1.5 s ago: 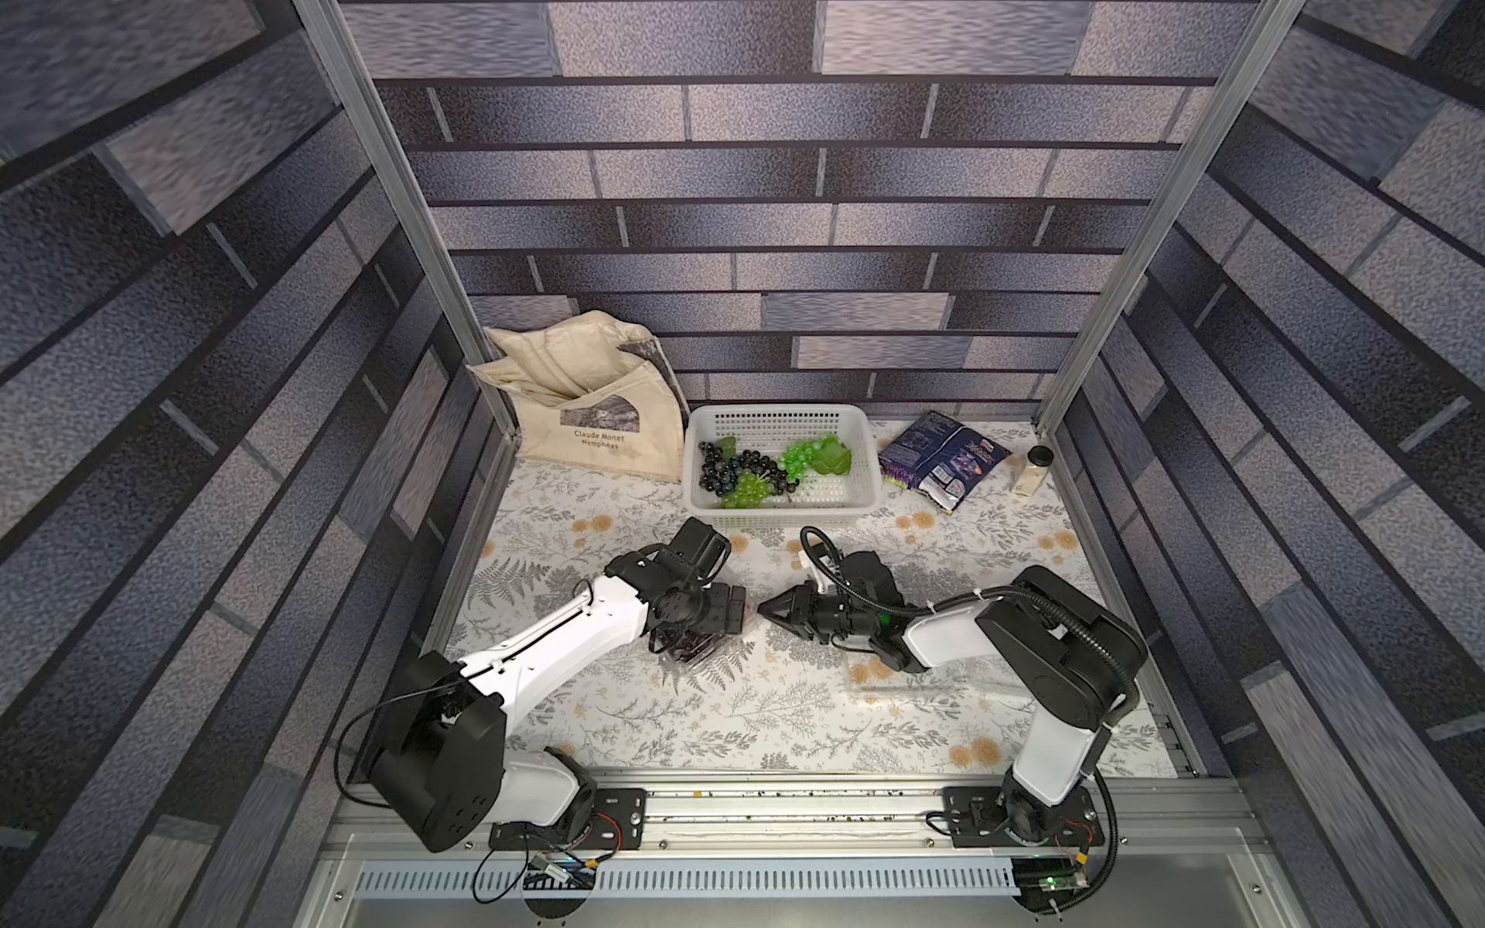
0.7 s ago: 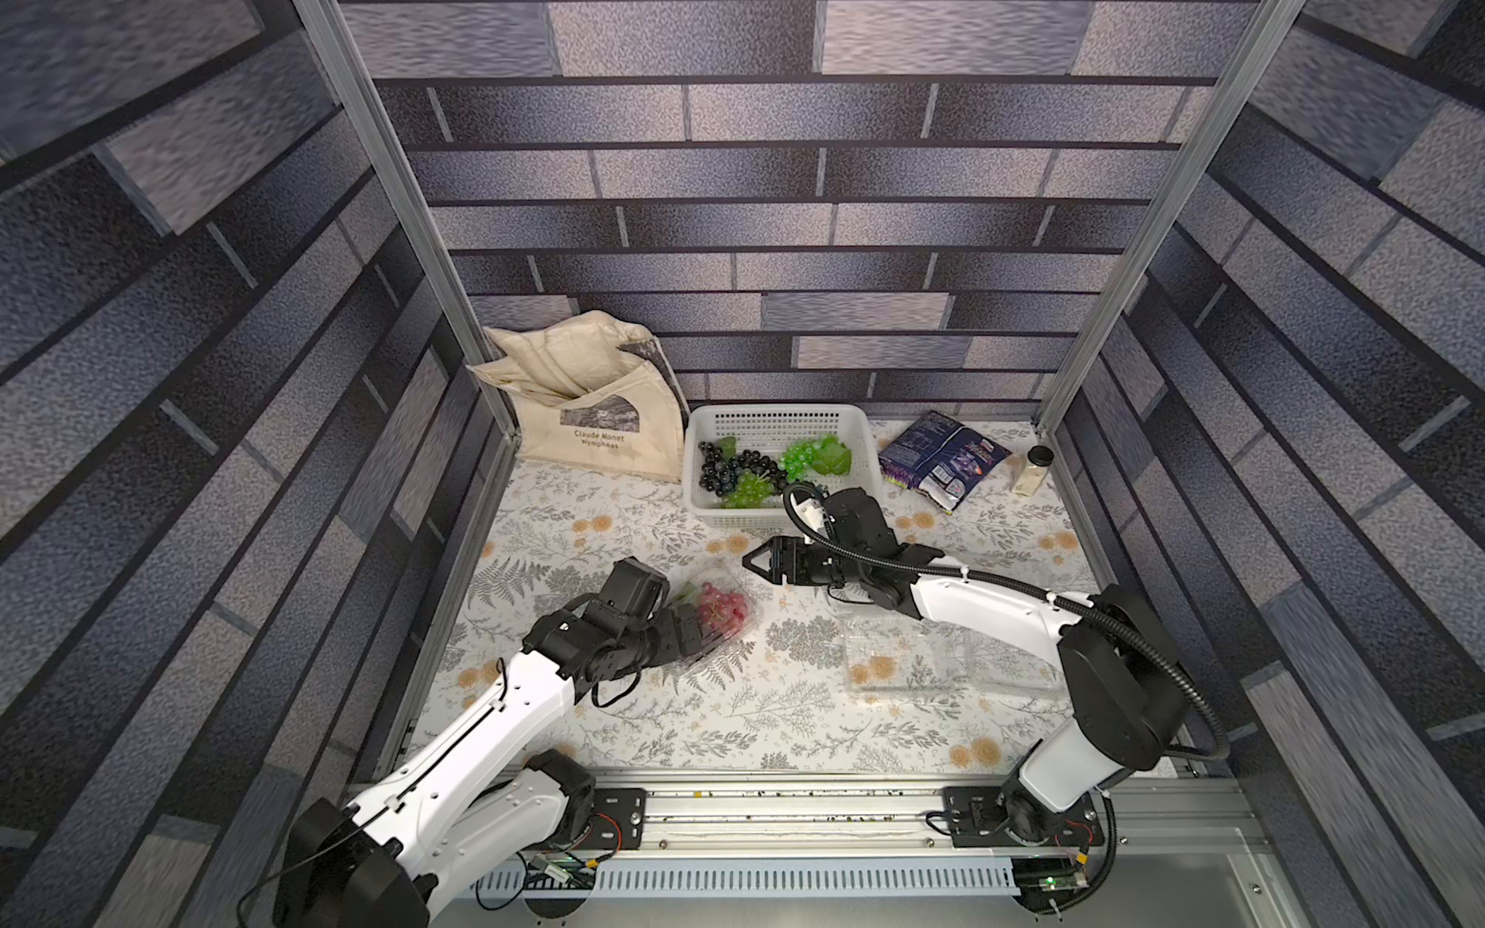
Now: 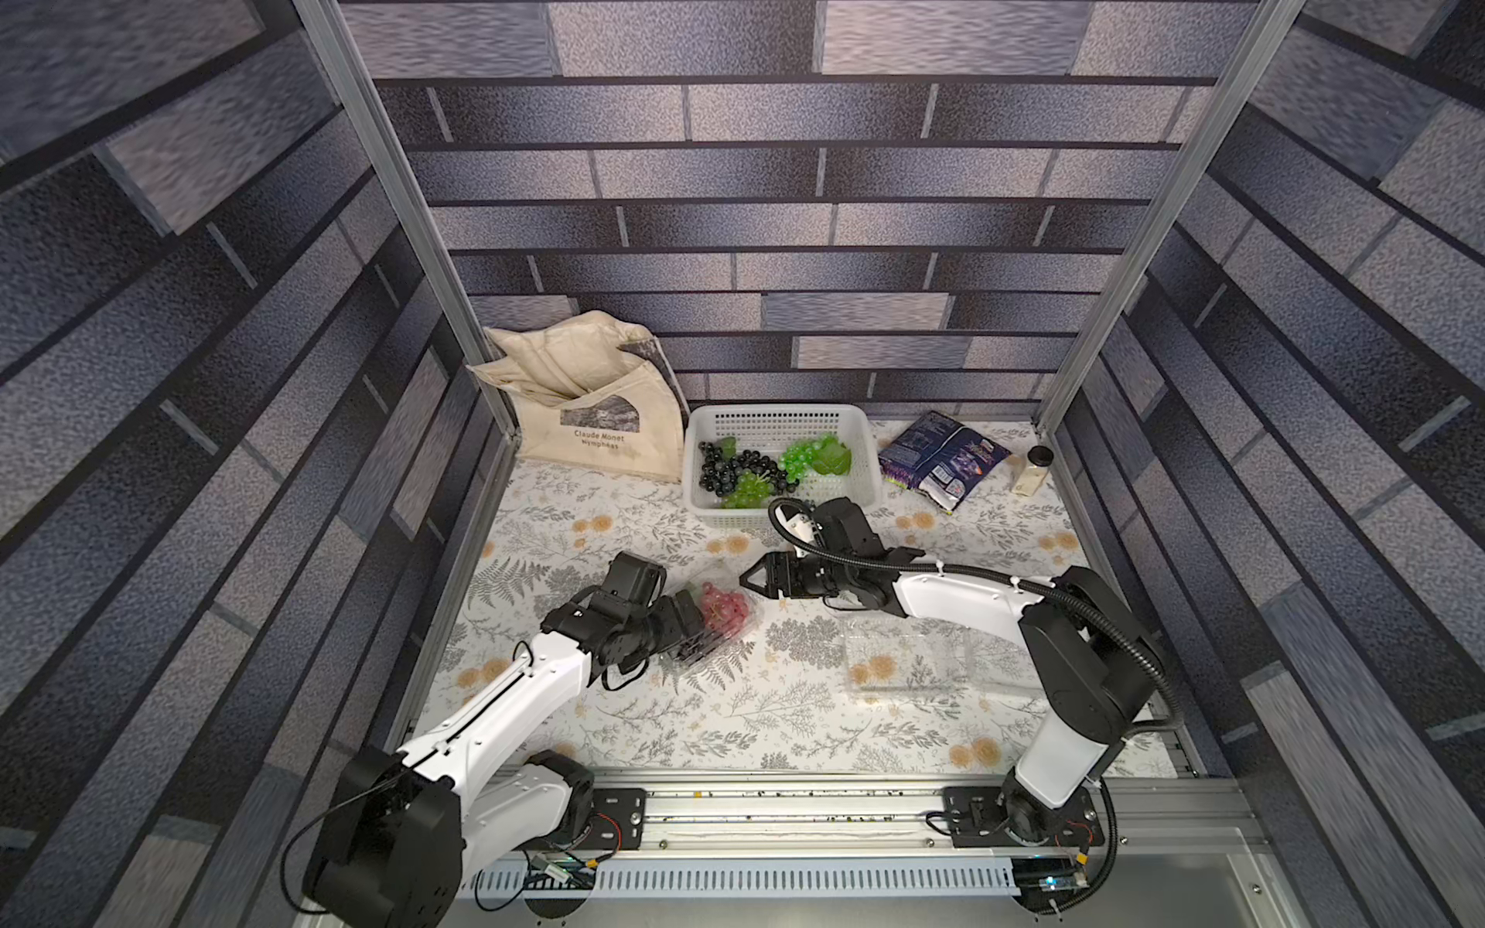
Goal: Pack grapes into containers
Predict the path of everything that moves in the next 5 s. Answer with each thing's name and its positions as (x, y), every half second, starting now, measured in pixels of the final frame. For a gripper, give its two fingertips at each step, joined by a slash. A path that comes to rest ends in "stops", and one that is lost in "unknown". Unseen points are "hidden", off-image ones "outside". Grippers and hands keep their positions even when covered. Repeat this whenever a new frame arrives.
clear clamshell with red and dark grapes: (703, 624) (720, 616) (736, 608) (749, 601) stops
robot's left gripper: (652, 647)/(703, 619) (681, 590)/(730, 568) (669, 578)/(711, 557) (665, 637)/(694, 620) (672, 636)/(694, 620) (678, 631)/(694, 616) (681, 628)/(694, 614) (687, 619)/(696, 609) stops
robot's right gripper: (743, 579)/(768, 580) (759, 587)/(786, 588) (786, 577)/(815, 576) (742, 577)/(758, 573) (730, 579)/(742, 576) stops

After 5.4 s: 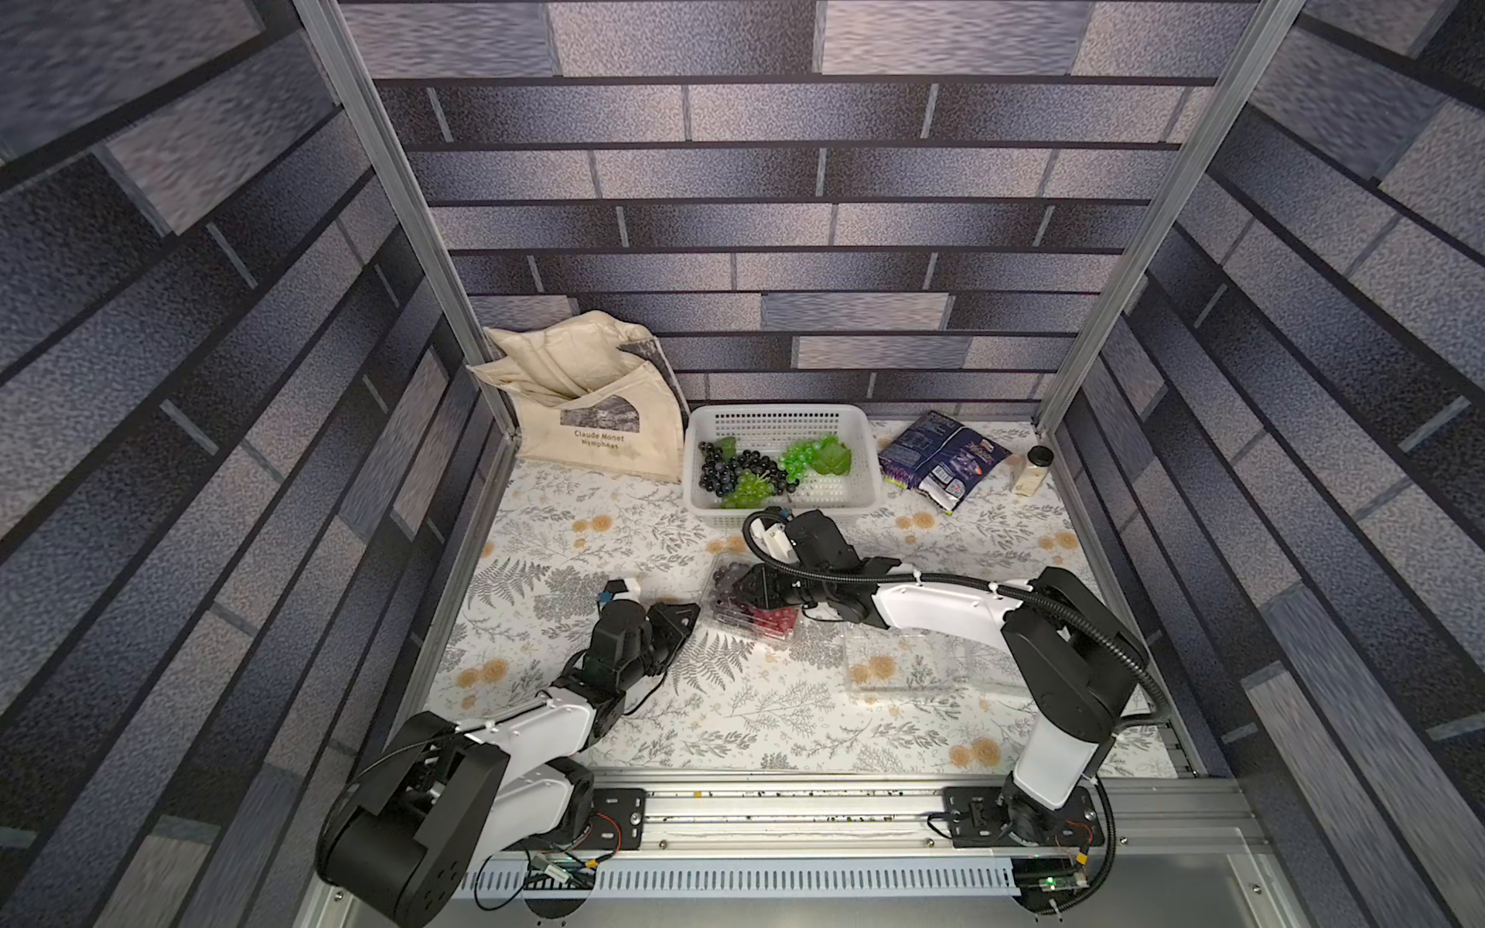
clear clamshell with red and dark grapes: (754, 603) (757, 599) (758, 596) (756, 595) (754, 594) (750, 592) (711, 592) (690, 592) (678, 590) (657, 585) (636, 577)
robot's left gripper: (695, 615)/(698, 609) (699, 612)/(702, 608) (696, 617)/(701, 609) (654, 611)/(677, 586) (651, 613)/(682, 587) (646, 612)/(675, 585) (638, 607)/(666, 579) (634, 607)/(661, 578) (631, 614)/(658, 584) (612, 613)/(638, 579) (638, 620)/(657, 598)
robot's right gripper: (733, 589)/(742, 587) (733, 589)/(742, 587) (734, 588)/(746, 587) (780, 561)/(811, 557) (782, 591)/(814, 590) (773, 599)/(804, 599) (729, 590)/(757, 589) (709, 593)/(736, 593) (706, 610)/(735, 610) (677, 592)/(702, 596) (666, 575)/(692, 580)

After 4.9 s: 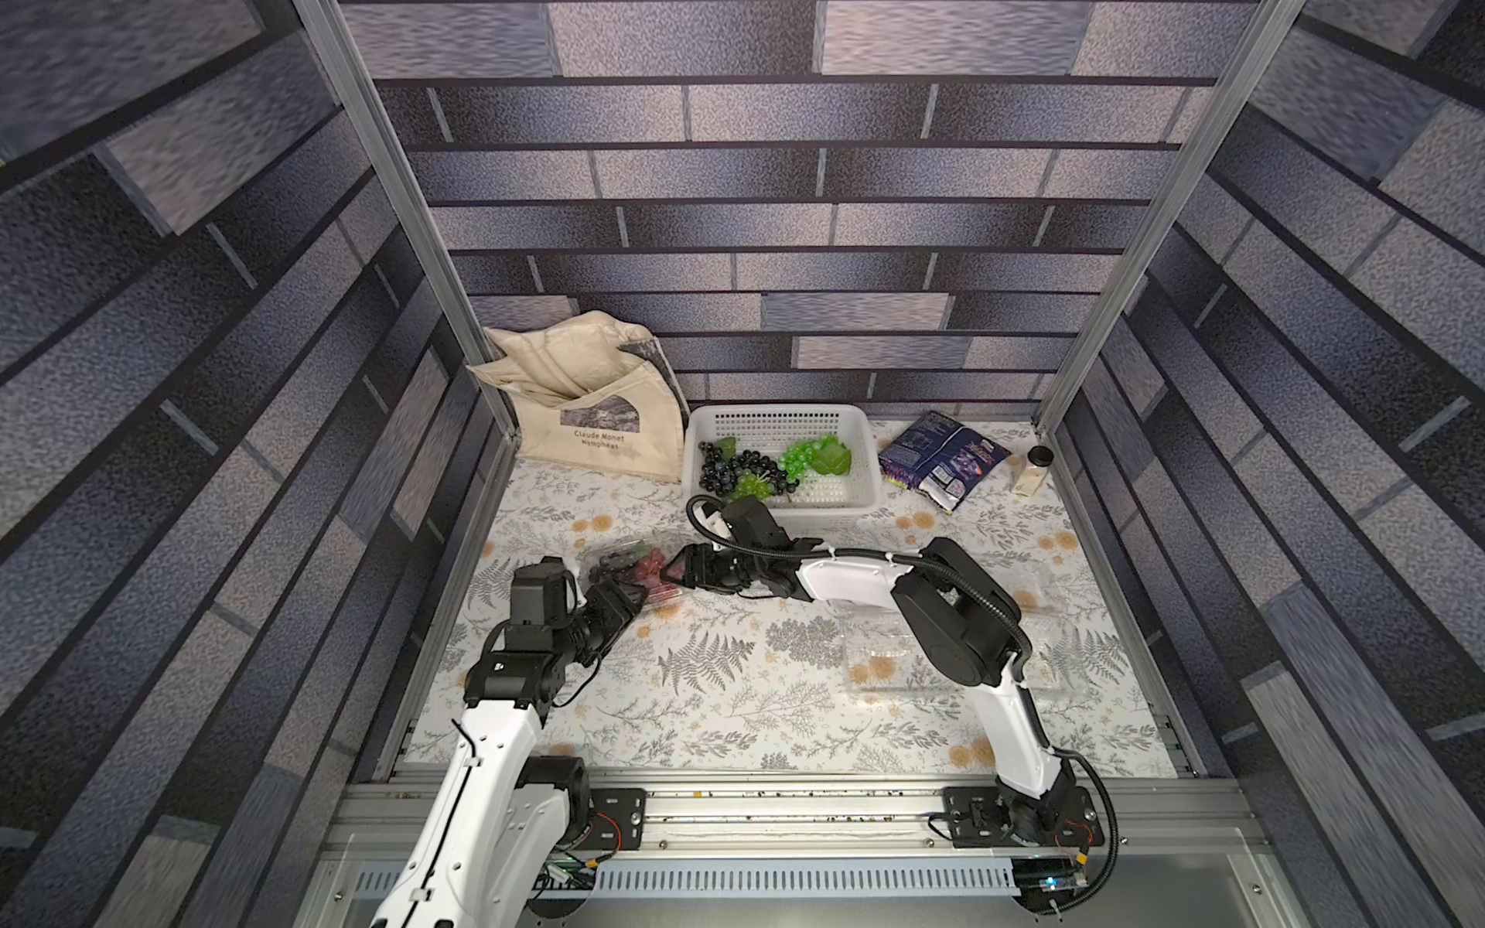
clear clamshell with red and dark grapes: (636, 578) (636, 572) (632, 560) (626, 549) (624, 548) (624, 548) (624, 548) (624, 548) (624, 548) (624, 548) hidden
clear plastic clamshell container: (907, 654) (907, 654) (907, 654) (907, 654) (907, 654) (891, 652) (821, 631) (798, 631) (783, 630) stops
robot's left gripper: (628, 617)/(648, 592) (652, 628)/(668, 612) (636, 602)/(652, 586) (615, 596)/(631, 579) (593, 593)/(609, 575) (599, 587)/(618, 568) (596, 597)/(617, 575) (594, 603)/(615, 580) (622, 606)/(651, 583) (664, 570)/(704, 551) (667, 555)/(706, 534)
robot's right gripper: (662, 574)/(687, 579) (717, 553)/(743, 557) (745, 566)/(775, 565) (795, 613)/(828, 611) (822, 635)/(860, 632) (807, 660)/(843, 654) (751, 618)/(775, 611) (715, 625)/(739, 616) (723, 611)/(758, 596) (805, 498)/(834, 495) (793, 469)/(821, 466)

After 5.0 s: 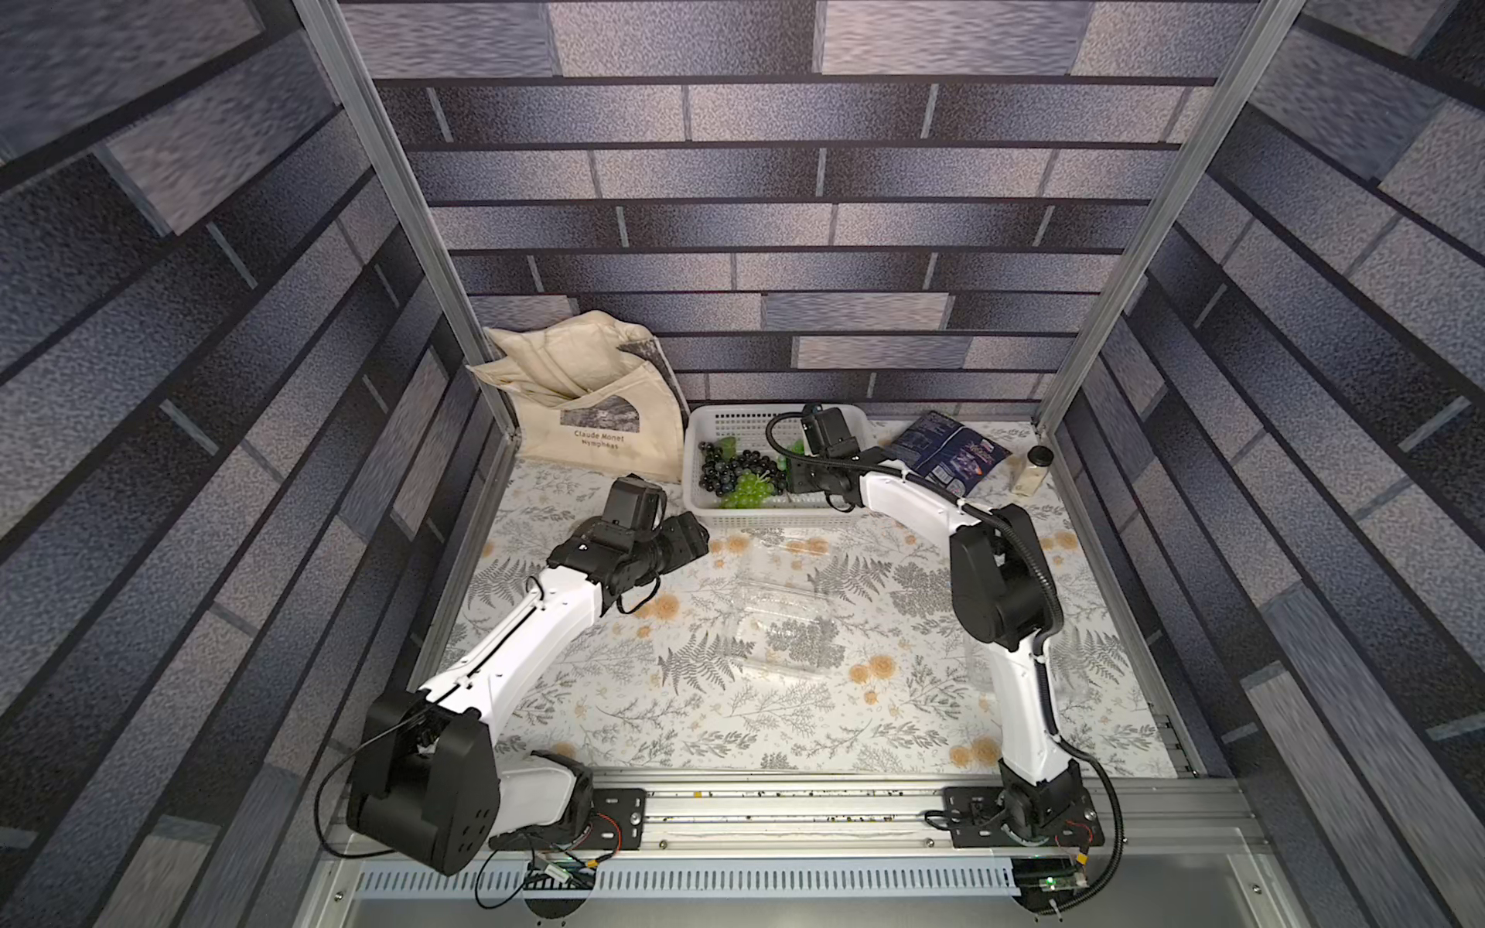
robot's right gripper: (793, 469)/(821, 466) (789, 455)/(818, 454) (787, 463)/(805, 463) (793, 463)/(794, 463) (802, 434)/(803, 434) (805, 430)/(825, 428) (807, 485)/(836, 482) (812, 476)/(824, 475) (823, 472)/(824, 472) (831, 426)/(832, 426) (837, 452)/(838, 452)

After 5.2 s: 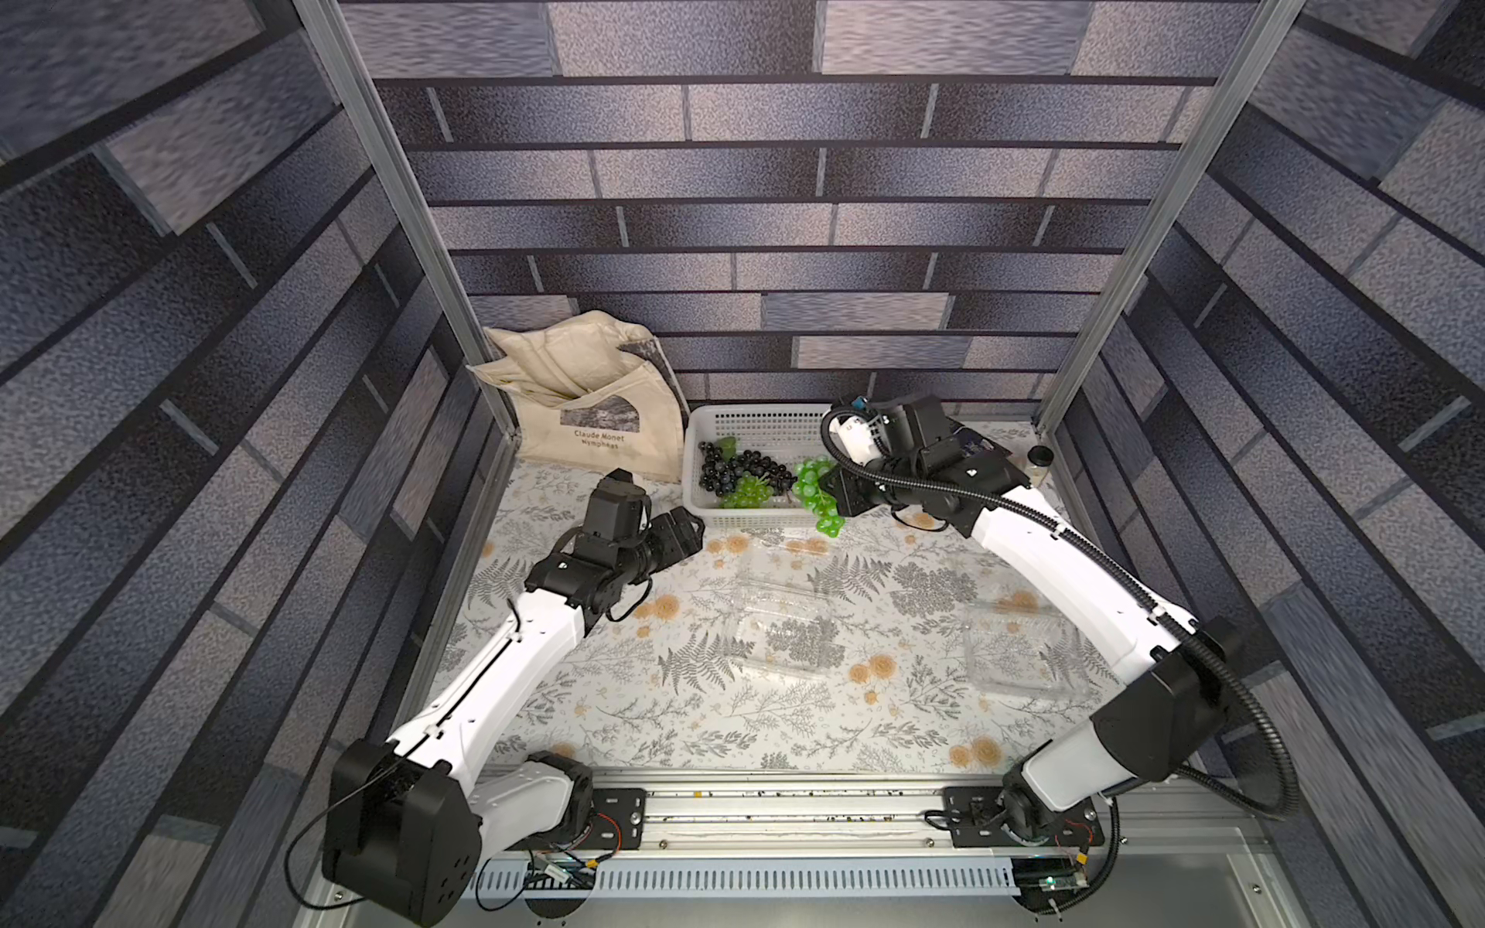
bright green grape bunch with leaf: (819, 494) (784, 580) (781, 608) (777, 626) (780, 638) stops
robot's right gripper: (820, 484)/(821, 484) (795, 561)/(796, 561) (790, 594)/(791, 593) (774, 615)/(775, 614) (783, 627)/(783, 627) (788, 620)/(788, 620) (758, 637)/(773, 625) (759, 627)/(771, 617) (753, 638)/(769, 626) (779, 460)/(803, 457) (762, 474)/(784, 473)

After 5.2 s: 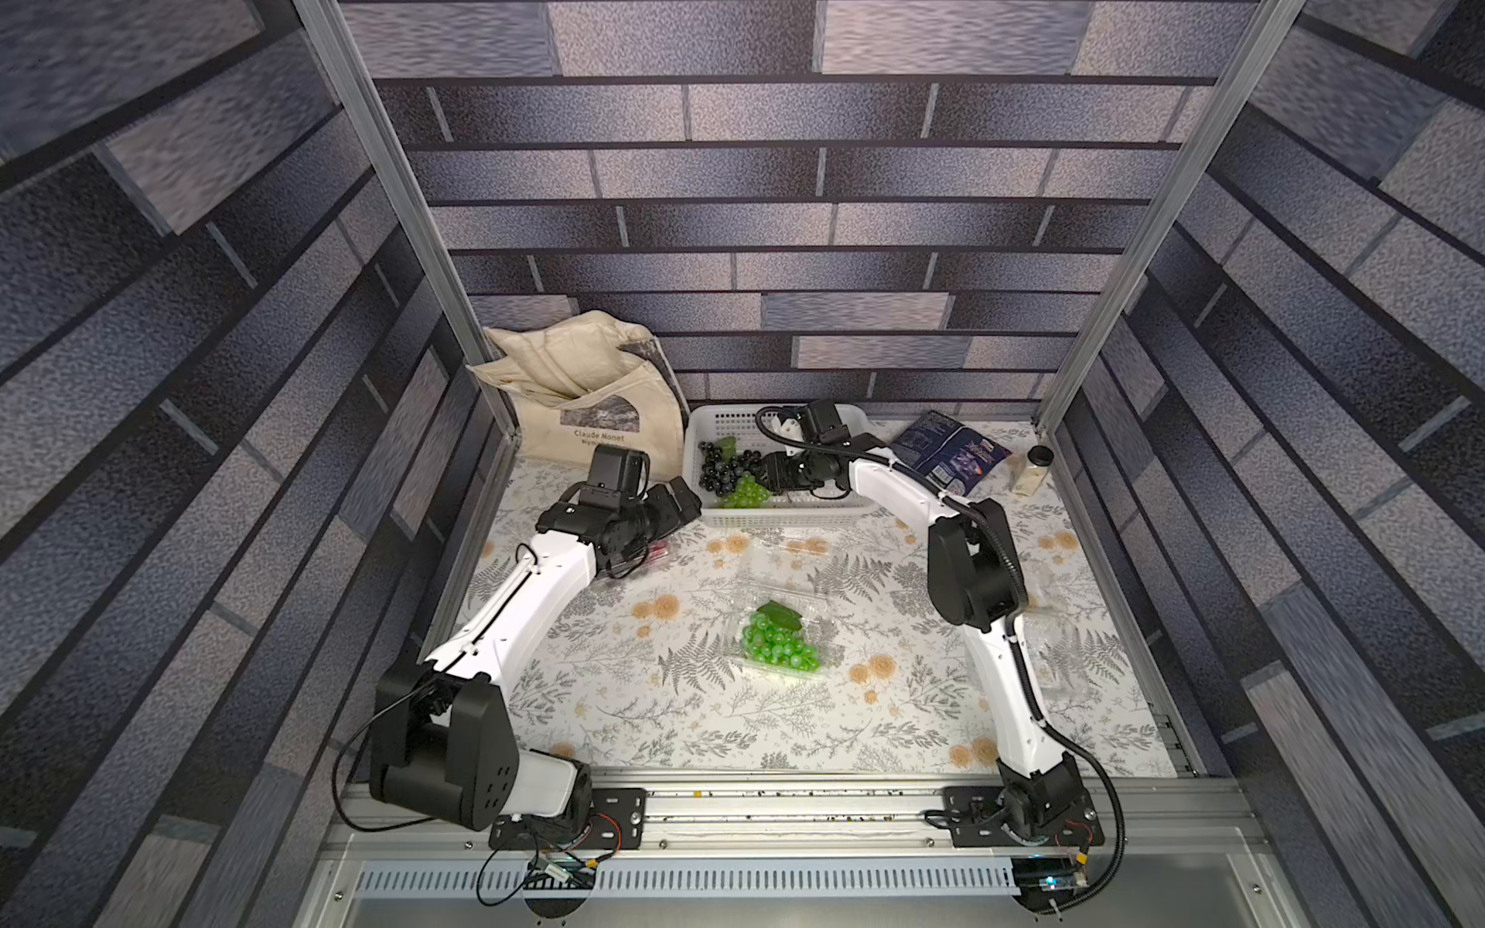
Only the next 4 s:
yellow-green grape bunch: (747, 492) (747, 492) (748, 494) (755, 483) (767, 458) (794, 477) (806, 551) (818, 606) (815, 617)
robot's left gripper: (654, 533)/(700, 503) (653, 536)/(698, 505) (652, 540)/(697, 509) (652, 540)/(697, 509) (649, 538)/(694, 508) (664, 545)/(711, 518) (673, 557)/(723, 532) (681, 580)/(733, 559) (682, 586)/(735, 566)
robot's right gripper: (758, 477)/(779, 476) (755, 474)/(770, 474) (763, 477)/(763, 477) (769, 457)/(770, 457) (780, 428)/(780, 428) (813, 440)/(813, 440) (820, 527)/(820, 527) (825, 581)/(826, 581) (825, 593)/(825, 592)

